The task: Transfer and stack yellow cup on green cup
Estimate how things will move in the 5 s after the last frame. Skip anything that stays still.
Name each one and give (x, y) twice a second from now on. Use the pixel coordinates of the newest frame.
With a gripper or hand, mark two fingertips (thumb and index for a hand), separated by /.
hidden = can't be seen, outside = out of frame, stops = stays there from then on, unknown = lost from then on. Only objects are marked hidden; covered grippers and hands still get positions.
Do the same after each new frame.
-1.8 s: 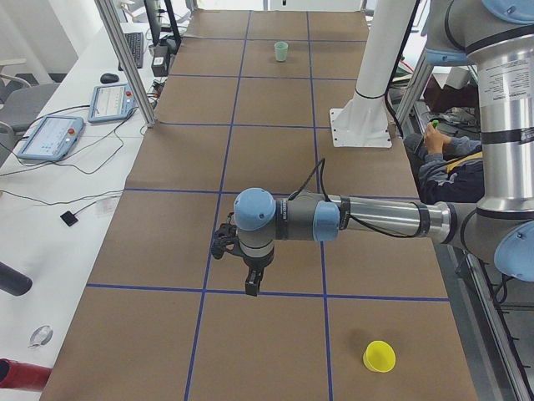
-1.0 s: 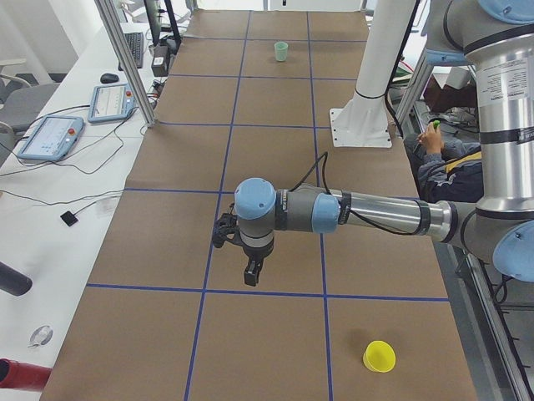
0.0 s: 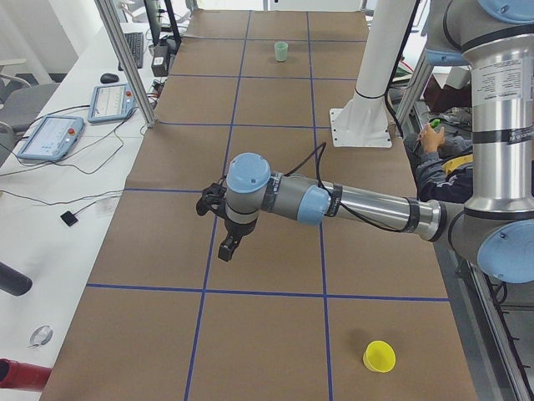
hand on the right: (441, 129)/(428, 124) (438, 132)/(428, 127) (436, 135)/(427, 131) (434, 138)/(427, 135) (432, 136)/(425, 134) (430, 133)/(422, 133) outside outside outside outside outside
hand on the left: outside outside outside (425, 138)/(417, 140) (420, 138)/(414, 141) (416, 138)/(410, 141) stops
robot's left gripper: (229, 257)/(244, 232) (223, 253)/(240, 229) (225, 255)/(241, 230) (226, 270)/(231, 243) (219, 270)/(214, 244) (223, 270)/(209, 251) (251, 283)/(229, 274) (300, 289)/(272, 295) (337, 297)/(309, 313) (353, 299)/(331, 320) (359, 308)/(340, 331)

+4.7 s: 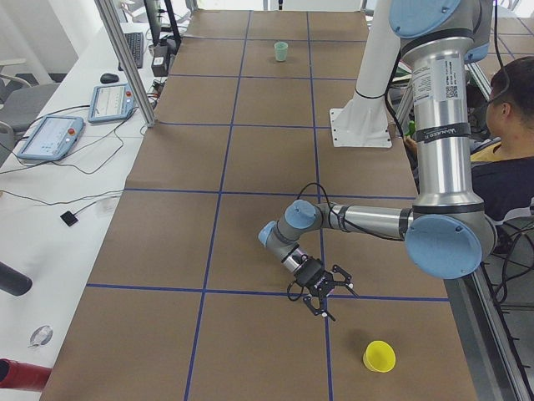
yellow cup: (379, 357) (379, 357) (379, 357) (379, 357) (379, 358) (380, 360) (380, 363) (381, 366) (384, 369) (389, 376) (394, 385)
hand on the left: (411, 139)/(406, 138) (414, 140)/(409, 141) (417, 141)/(412, 144) (420, 142)/(415, 147) (421, 142)/(414, 148) (421, 143)/(414, 149) (421, 143)/(414, 149) (421, 143)/(414, 149) (422, 144)/(414, 150) (427, 144)/(415, 149) (434, 145)/(417, 148)
robot's left gripper: (356, 297)/(336, 319) (361, 313)/(342, 336) (367, 322)/(350, 347) (380, 331)/(364, 357) (384, 338)/(368, 364) (390, 353)/(375, 381) (393, 358)/(378, 386) (394, 360)/(381, 386) (396, 364)/(385, 385) (407, 373)/(394, 394) (411, 391)/outside

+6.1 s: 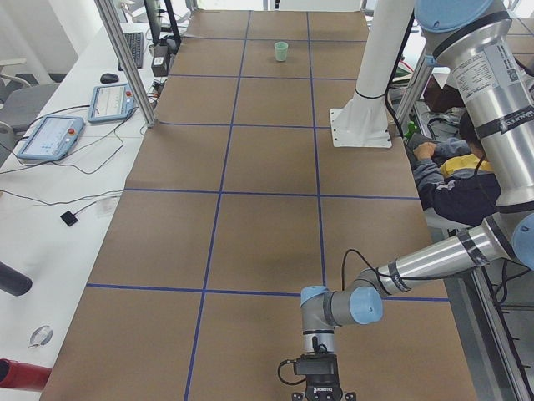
yellow cup: hidden hidden (229, 359) (182, 271) (170, 191) (208, 119) hidden hidden hidden (264, 84) (264, 84)
hand on the right: outside outside (416, 138)/(409, 140) outside outside (414, 136)/(406, 141) (415, 132)/(406, 139) (416, 127)/(407, 137) (417, 124)/(409, 135) (418, 126)/(412, 135) (422, 127)/(415, 136)
robot's left gripper: outside outside (235, 387)/(218, 366) (167, 293)/(160, 272) (151, 204)/(155, 188) (193, 124)/(204, 114) (233, 90)/(247, 86) (257, 80)/(272, 78) stops
robot's right gripper: (278, 10)/(277, 5) (276, 9)/(275, 3) (276, 9)/(275, 3) (276, 9)/(274, 3) (273, 6)/(273, 0) (270, 4)/outside (264, 3)/outside (254, 4)/(250, 3) (243, 14)/(241, 15) (245, 38)/(246, 39) (257, 56)/(258, 56)

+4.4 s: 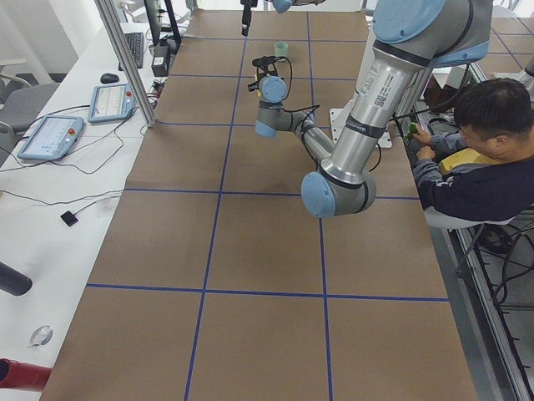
hand on the right: (417, 126)/(411, 134) (422, 127)/(415, 136) (426, 129)/(418, 137) (430, 131)/(421, 138) (431, 132)/(422, 138) stops
robot's right gripper: (244, 35)/(245, 36) (254, 54)/(256, 53) (265, 67)/(265, 65) (268, 72)/(268, 70) (269, 75)/(269, 72) (270, 78)/(269, 75) (269, 78)/(268, 75) (268, 77)/(267, 74) (268, 78)/(267, 75) (266, 83)/(265, 80) (267, 86)/(267, 84)

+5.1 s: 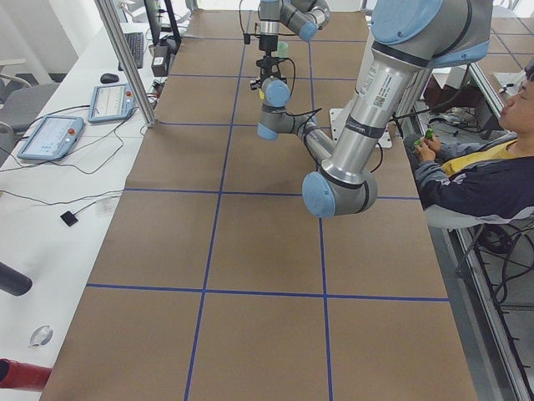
yellow cup: (266, 86) (266, 86) (264, 84) (257, 78) (249, 72) (243, 62) (239, 43) (249, 38) (260, 35) (271, 31) (274, 32)
robot's left gripper: (258, 81)/(273, 79) (258, 81)/(273, 79) (257, 81)/(275, 78) (256, 80)/(276, 77) (255, 81)/(276, 78) (246, 97)/(265, 89) (210, 147)/(228, 135) (183, 197)/(205, 185) (173, 242)/(197, 226) (191, 278)/(213, 257) (197, 284)/(218, 262)
robot's right gripper: (267, 86)/(267, 85) (266, 84)/(266, 83) (264, 83)/(264, 82) (262, 80)/(262, 80) (251, 72)/(252, 72) (242, 54)/(242, 53) (241, 37)/(241, 37) (252, 32)/(252, 32) (263, 26)/(263, 25) (271, 27)/(271, 27) (272, 30)/(272, 29)

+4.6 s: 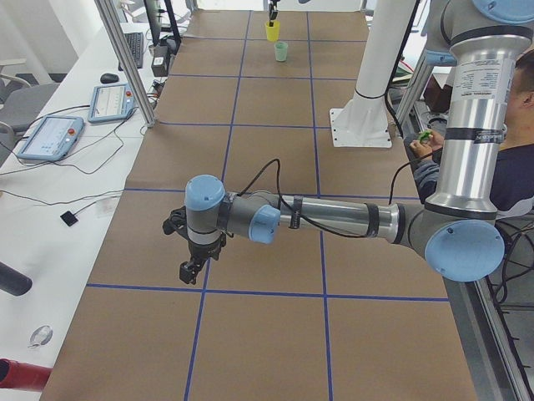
yellow cup: (272, 31) (274, 33) (277, 34) (279, 36) (280, 38) (281, 41) (281, 46) stops
hand on the right: (431, 132)/(422, 139) (432, 132)/(423, 139) (433, 132)/(424, 139) (434, 132)/(424, 140) (434, 132)/(424, 140) (435, 132)/(425, 139) (436, 133)/(427, 137) (439, 133)/(430, 135) (440, 131)/(431, 129) stops
hand on the left: (421, 143)/(412, 143) (422, 143)/(413, 143) (423, 143)/(414, 143) (423, 143)/(414, 143) (423, 143)/(414, 143) (426, 141)/(416, 143) (431, 139)/(420, 144) (438, 139)/(424, 142) (444, 139)/(426, 138) (450, 139)/(428, 135) (449, 142)/(429, 137)
robot's left gripper: (193, 280)/(214, 259) (197, 284)/(218, 262) (199, 286)/(220, 264) (199, 286)/(220, 264) (199, 285)/(220, 263) (199, 285)/(220, 263) (201, 287)/(222, 265) (205, 291)/(224, 268) (210, 295)/(229, 272) (219, 294)/(236, 269) (228, 298)/(244, 272)
robot's right gripper: (272, 28)/(272, 28) (273, 30)/(273, 29) (277, 32)/(277, 31) (279, 34)/(278, 34) (280, 35)/(280, 35) (281, 37)/(280, 35) (276, 33)/(274, 27) (272, 18)/(270, 12) (279, 5)/outside (283, 5)/outside (283, 6)/outside

